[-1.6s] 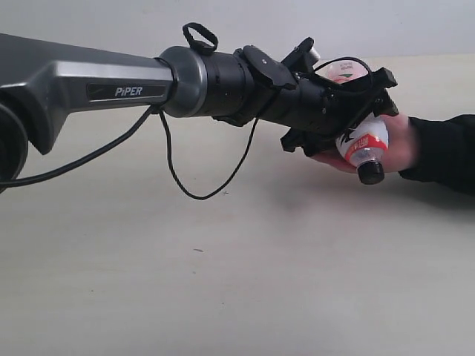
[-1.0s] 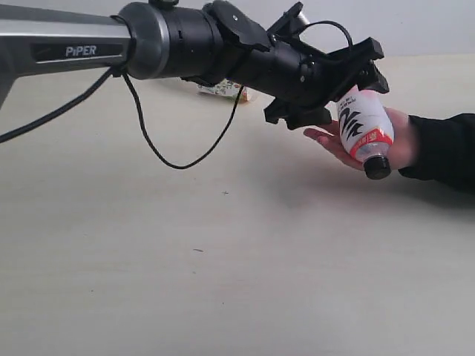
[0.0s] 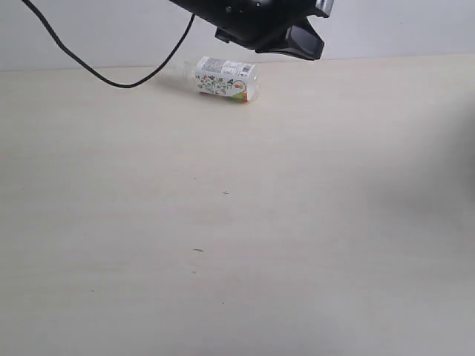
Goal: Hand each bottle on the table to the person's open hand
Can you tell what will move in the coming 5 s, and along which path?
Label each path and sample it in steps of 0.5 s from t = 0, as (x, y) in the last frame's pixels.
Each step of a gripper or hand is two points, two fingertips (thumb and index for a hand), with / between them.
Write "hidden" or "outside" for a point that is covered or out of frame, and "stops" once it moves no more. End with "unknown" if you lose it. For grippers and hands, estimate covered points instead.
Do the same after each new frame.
person's hand: outside outside outside outside (356, 64)/(320, 90) (335, 89)/(297, 110) (335, 90)/(298, 112) (335, 92)/(297, 115) (335, 93)/(297, 117) stops
robot's left gripper: (327, 59)/(328, 59) (258, 77)/(258, 77) (224, 69)/(224, 69) (224, 68)/(224, 68) (218, 73)/(218, 74) (181, 65)/(181, 65) (180, 4)/(180, 5) (198, 24)/(198, 24) (202, 39)/(202, 39) (163, 74)/(163, 74) (142, 97)/(142, 98)

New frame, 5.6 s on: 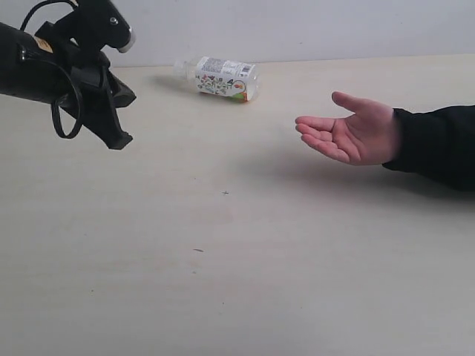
clear bottle with white label: (220, 79) (220, 79) (220, 79) (220, 79) (220, 79) (220, 79) (220, 79) (220, 79) (222, 75) (225, 66) (229, 58)
person's hand: (333, 95)/(296, 120) (334, 95)/(298, 121) (334, 96)/(298, 121) (332, 97)/(297, 123) (333, 97)/(297, 123) (333, 97)/(298, 124) (332, 98)/(297, 124) (332, 98)/(298, 125) (331, 100)/(298, 126) (331, 103)/(298, 128) (330, 105)/(298, 130)
robot's left gripper: (141, 102)/(141, 102) (131, 148)/(131, 148) (119, 195)/(119, 196) (125, 189)/(125, 189) stops
robot's right gripper: outside outside outside outside (226, 61)/(249, 30) (233, 72)/(253, 39) (232, 84)/(251, 51) (233, 94)/(251, 62) (234, 102)/(249, 73) (235, 91)/(251, 65) (232, 69)/(249, 45)

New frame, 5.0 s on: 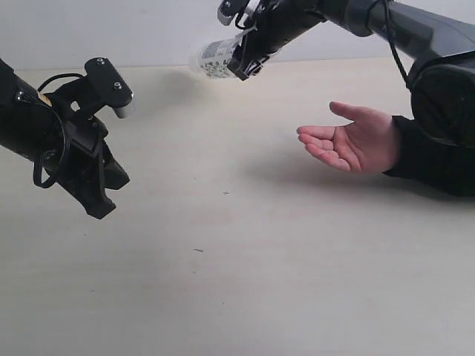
clear bottle with white label: (229, 58) (241, 47) (257, 32) (305, 18) (361, 45) (379, 96) (364, 120) (356, 125) (357, 131) (370, 125) (460, 142)
person's hand: (330, 105)/(298, 130) (327, 111)/(299, 128) (328, 110)/(300, 124) (330, 107)/(301, 119) (332, 107)/(303, 119) (336, 108)/(308, 120) (340, 109)/(310, 121) (341, 110)/(309, 124) (344, 109)/(310, 124) (364, 96)/(323, 113) (468, 100)/(417, 95)
robot's right gripper: (232, 69)/(249, 45) (236, 49)/(256, 26) (251, 32)/(276, 11) (297, 15)/outside (372, 54)/(425, 40) (361, 104)/(413, 94) (343, 143)/(390, 134) (341, 147)/(386, 137) (336, 129)/(399, 116) (396, 16)/outside outside

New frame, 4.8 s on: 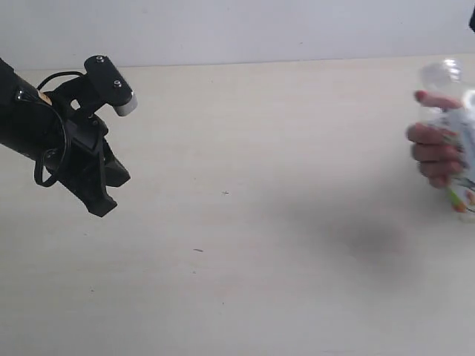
robot's left gripper: (128, 183)/(128, 183) (130, 177)/(130, 177) (138, 173)/(138, 174) (145, 146)/(145, 146) outside outside outside outside outside outside outside
robot's right gripper: (470, 8)/outside (474, 69)/outside outside outside stops

